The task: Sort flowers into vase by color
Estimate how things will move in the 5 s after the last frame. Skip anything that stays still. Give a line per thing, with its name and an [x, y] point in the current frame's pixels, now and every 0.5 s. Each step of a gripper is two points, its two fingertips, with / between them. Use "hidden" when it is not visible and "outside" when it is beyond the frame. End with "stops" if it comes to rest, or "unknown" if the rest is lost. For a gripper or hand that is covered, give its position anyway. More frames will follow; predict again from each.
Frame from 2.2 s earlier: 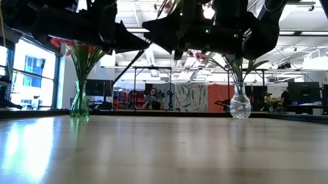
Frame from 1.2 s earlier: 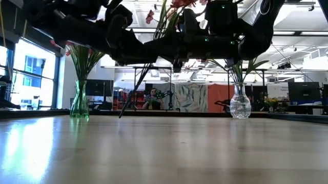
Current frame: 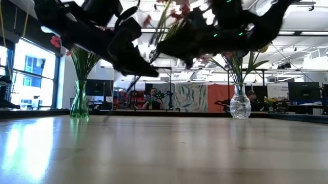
long-stemmed red flower bunch: [164, 37] [144, 29] [125, 21] [105, 12] [132, 19] [138, 20] [143, 21] [143, 21] [139, 20] [137, 23] [136, 26]
robot's left gripper: [158, 75]/[158, 75] [126, 29]/[126, 29] [108, 27]/[108, 27] [112, 20]/[112, 20] [128, 38]/[128, 38] [132, 46]/[132, 46] [130, 47]/[130, 47] [129, 49]/[129, 49] [126, 60]/[127, 61] [120, 63]/[121, 63] [125, 58]/[125, 58]
robot's right gripper: [155, 47]/[156, 51] [196, 48]/[197, 51] [190, 50]/[191, 53] [165, 37]/[167, 43] [124, 6]/[128, 15] [125, 33]/[127, 38] [120, 25]/[127, 38] [124, 21]/[131, 31] [128, 26]/[129, 26] [128, 32]/[128, 32] [128, 34]/[128, 34]

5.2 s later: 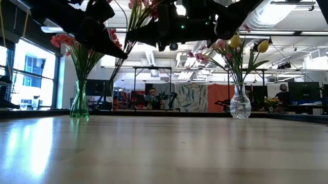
long-stemmed red flower bunch: [136, 28] [112, 18] [92, 11] [84, 12] [83, 14] [87, 16] [87, 17] [86, 18] [84, 22] [79, 30] [77, 39]
robot's left gripper: [127, 58]/[126, 57] [118, 53]/[118, 53] [94, 20]/[94, 20] [84, 25]/[84, 25] [85, 32]/[85, 32] [91, 35]/[91, 35] [91, 37]/[91, 37] [90, 32]/[90, 32] [88, 41]/[88, 41] [80, 43]/[80, 43] [80, 53]/[80, 53]
robot's right gripper: [128, 35]/[128, 35] [133, 36]/[135, 39] [159, 49]/[161, 53] [160, 48]/[161, 52] [160, 46]/[161, 50] [160, 46]/[161, 50] [160, 45]/[161, 49] [160, 45]/[161, 49] [160, 44]/[160, 48] [160, 41]/[160, 46] [160, 40]/[160, 45]

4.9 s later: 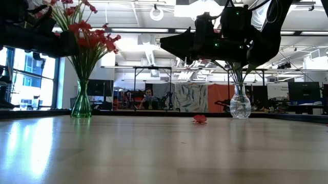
long-stemmed red flower bunch: [76, 37] [84, 45] [85, 49] [85, 48] [87, 49] [87, 49] [87, 50] stops
red flower bouquet: [87, 58] [85, 57] [84, 56] [80, 55] [81, 56] [81, 56] [81, 56] [77, 55] stops
robot's left gripper: [79, 53]/[79, 53] [88, 62]/[88, 62] [89, 71]/[90, 71] [78, 75]/[83, 75] [71, 71]/[77, 68] [61, 79]/[68, 77] [71, 95]/[78, 94] [76, 61]/[80, 60] [76, 20]/[75, 13] [66, 56]/[67, 54] [73, 95]/[82, 95]
robot's right gripper: [160, 41]/[160, 45] [159, 41]/[160, 45] [159, 43]/[160, 48] [159, 49]/[160, 53] [159, 50]/[160, 53] [159, 50]/[160, 54] [159, 57]/[159, 60] [159, 57]/[160, 60] [164, 59]/[165, 62] [191, 49]/[192, 52] [196, 49]/[196, 52]

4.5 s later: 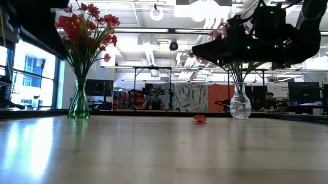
long-stemmed red flower bunch: [85, 50] [85, 50] [85, 50] [84, 50] [83, 50] [82, 50] [90, 50] [95, 51] [98, 49] [110, 44] [142, 45]
green glass vase: [79, 101] [79, 101] [79, 101] [79, 101] [78, 101] [78, 101] [87, 101] [91, 101] [96, 101] [109, 97] [141, 95]
red flower bouquet: [77, 55] [77, 55] [77, 55] [77, 55] [77, 56] [76, 56] [86, 57] [91, 57] [95, 56] [109, 50] [140, 50]
robot's left gripper: [66, 56]/[67, 54] [73, 95]/[82, 95] [60, 101]/[76, 103] [63, 86]/[79, 89] [64, 90]/[81, 93] [66, 89]/[81, 96] [84, 95]/[96, 102] [82, 97]/[95, 101] [101, 87]/[111, 88] [116, 83]/[119, 82] [154, 76]/[157, 76]

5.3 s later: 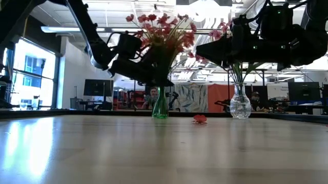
robot's left gripper: [168, 85]/[171, 85] [156, 87]/[161, 88] [136, 85]/[141, 86] [121, 78]/[123, 75] [104, 62]/[102, 55] [92, 59]/[89, 52] [90, 59]/[88, 51] [90, 58]/[88, 50] [90, 60]/[88, 51] [88, 55]/[83, 50] [85, 52]/[85, 51]
robot's right gripper: [196, 49]/[196, 52] [195, 50]/[196, 54] [196, 56]/[196, 59] [222, 77]/[221, 79] [232, 52]/[226, 57] [232, 57]/[229, 60] [255, 31]/[250, 38] [289, 16]/[274, 28] [277, 35]/[266, 43] [273, 44]/[272, 44] [271, 43]/[271, 43]

